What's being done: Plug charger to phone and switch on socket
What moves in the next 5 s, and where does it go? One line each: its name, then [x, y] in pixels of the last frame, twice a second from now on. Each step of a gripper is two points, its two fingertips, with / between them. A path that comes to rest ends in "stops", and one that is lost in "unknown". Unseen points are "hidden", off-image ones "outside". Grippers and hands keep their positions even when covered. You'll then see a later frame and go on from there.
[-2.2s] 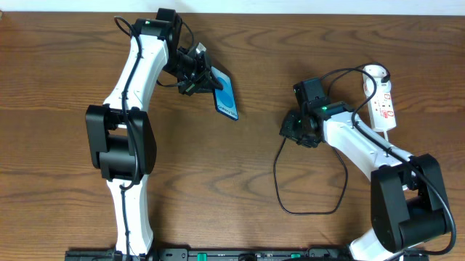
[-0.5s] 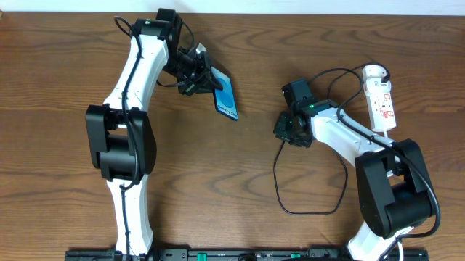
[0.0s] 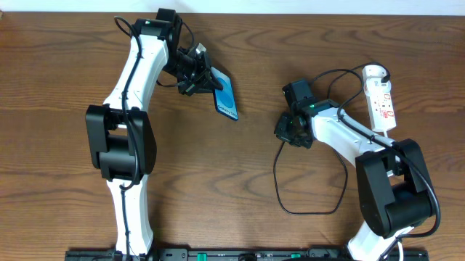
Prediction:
blue-screen Galaxy smartphone: [225, 94] [228, 91] [251, 63] [258, 33] [259, 28] [267, 33] stops
black charger cable: [325, 149] [324, 149] [324, 145] [317, 136] [312, 133] [304, 129] [301, 126] stops
robot's left gripper: [220, 89]/[221, 88] [224, 86]/[225, 85] [248, 57]/[248, 57] [252, 24]/[253, 24] [255, 20]/[255, 19] [263, 22]/[263, 22] stops
robot's right gripper: [283, 136]/[288, 139] [285, 138]/[285, 138] [282, 124]/[282, 124] [278, 111]/[278, 111] [282, 109]/[282, 109] [269, 106]/[269, 106] [269, 98]/[269, 98] [262, 100]/[262, 100] stops

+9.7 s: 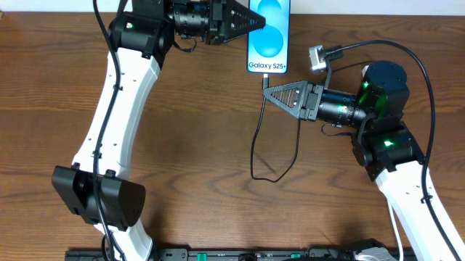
blue-screen Galaxy smartphone: [268, 31] [267, 30] [267, 30] [265, 30] [264, 29] [264, 28] [264, 28] [264, 27] [263, 26] [262, 24] [263, 28]
robot's left gripper: [264, 22]/[264, 21] [263, 21]/[264, 21] [263, 21]/[264, 20] [259, 20]/[259, 19] [259, 18]/[259, 18] stops
robot's right gripper: [265, 92]/[265, 92] [266, 90]/[266, 90] [266, 89]/[266, 89] [268, 88]/[268, 88] [261, 92]/[261, 92] [261, 89]/[261, 89] [262, 89]/[262, 89] [264, 87]/[264, 87] [262, 85]/[262, 85] stops

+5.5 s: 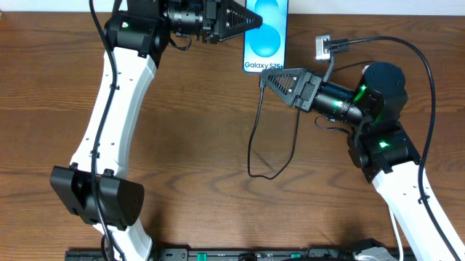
blue-screen Galaxy smartphone: [265, 31] [246, 56] [244, 88] [246, 96] [249, 102] [255, 106] [260, 109] [261, 111] [262, 112] stops
black charger cable: [298, 122] [296, 132] [294, 143] [296, 145] [300, 147] [305, 149] [311, 150] stops
robot's left gripper: [260, 20]/[260, 20] [242, 51]/[243, 51] [242, 84]/[243, 84] [247, 93]/[248, 93] [246, 104]/[247, 104] [256, 101]/[257, 101] [261, 103]/[262, 103] [259, 104]/[260, 104] [256, 109]/[259, 108] [253, 109]/[262, 108] [242, 113]/[261, 112]
robot's right gripper: [262, 74]/[268, 76] [259, 90]/[273, 97] [268, 114]/[292, 125] [292, 127]/[321, 141] [294, 127]/[324, 141] [294, 127]/[324, 140] [294, 127]/[324, 140] [294, 128]/[324, 141] stops

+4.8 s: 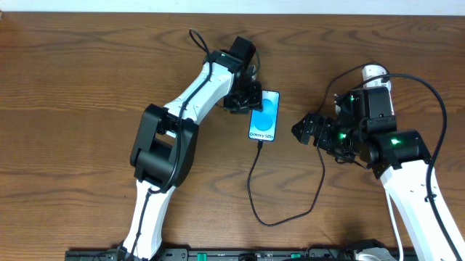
robot's left gripper: [250, 111]/[262, 109] [224, 102]/[248, 101] [181, 53]/[222, 51] stops
robot's right gripper: [294, 129]/[324, 143] [295, 132]/[326, 145] [336, 87]/[373, 99] [393, 73]/[426, 95] [406, 92]/[431, 117] [397, 93]/[420, 117] [392, 93]/[413, 117] [390, 94]/[411, 118] [390, 94]/[411, 119] [390, 95]/[410, 119] [386, 98]/[406, 123]

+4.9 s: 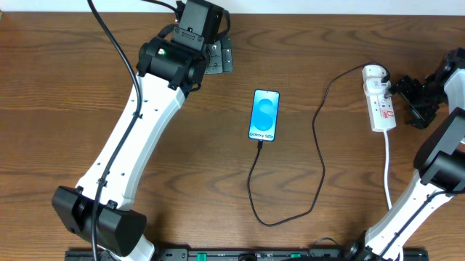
robot's right gripper: [387, 97]/[408, 121] [383, 110]/[403, 136] [389, 92]/[416, 118] [364, 122]/[398, 140] [361, 141]/[395, 160] [359, 142]/[393, 161] [358, 152]/[392, 171] [345, 141]/[386, 141] [330, 146]/[371, 137] stops

